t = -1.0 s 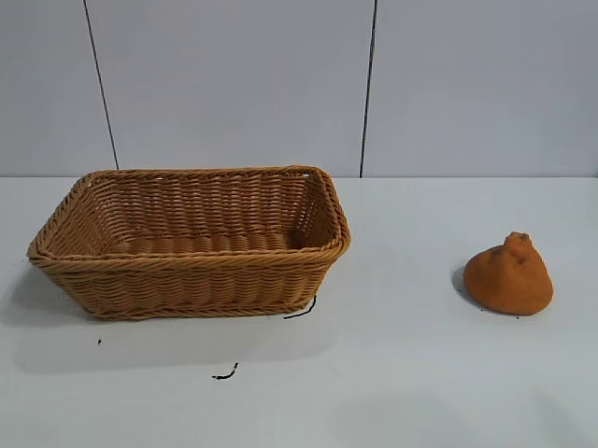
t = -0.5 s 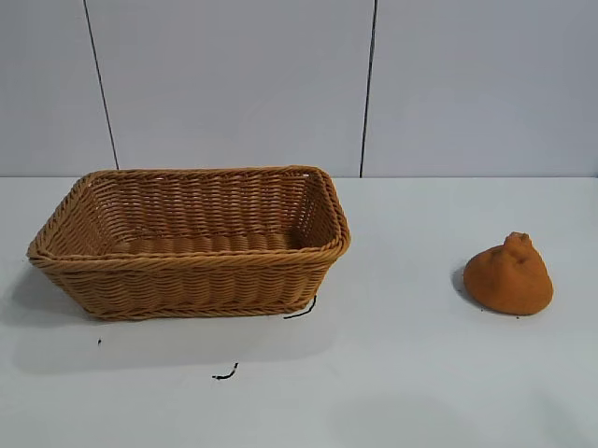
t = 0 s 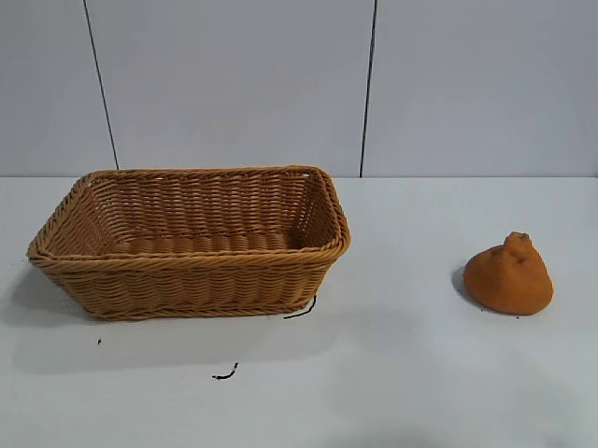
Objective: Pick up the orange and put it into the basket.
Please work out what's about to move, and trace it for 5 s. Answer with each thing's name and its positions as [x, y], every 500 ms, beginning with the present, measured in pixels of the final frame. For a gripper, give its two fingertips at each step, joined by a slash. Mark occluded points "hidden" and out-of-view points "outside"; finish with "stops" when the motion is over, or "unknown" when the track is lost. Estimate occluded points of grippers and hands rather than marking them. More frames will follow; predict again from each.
soft orange toy fruit: [508, 277] [508, 277] [508, 277] [510, 263] [513, 231] [514, 175] [452, 77] [312, 105] [233, 196] [236, 236] [237, 243]
black robot gripper: outside outside [523, 179]/[592, 180] [494, 229]/[574, 228] [503, 217]/[552, 210] [509, 178]/[534, 166] [445, 82]/[473, 68] [306, 111]/[330, 96] [229, 203]/[249, 186] [209, 177]/[264, 162] [270, 121]/[350, 111]

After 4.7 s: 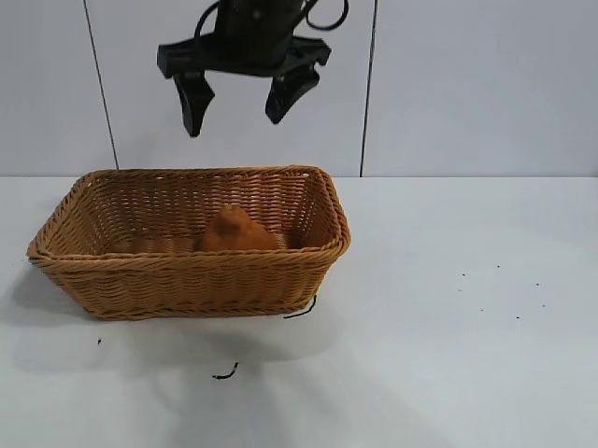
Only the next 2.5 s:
black robot gripper: [193, 136]/[275, 123] [330, 109]/[410, 102] [459, 83]/[535, 82] [499, 136]/[588, 133] outside outside

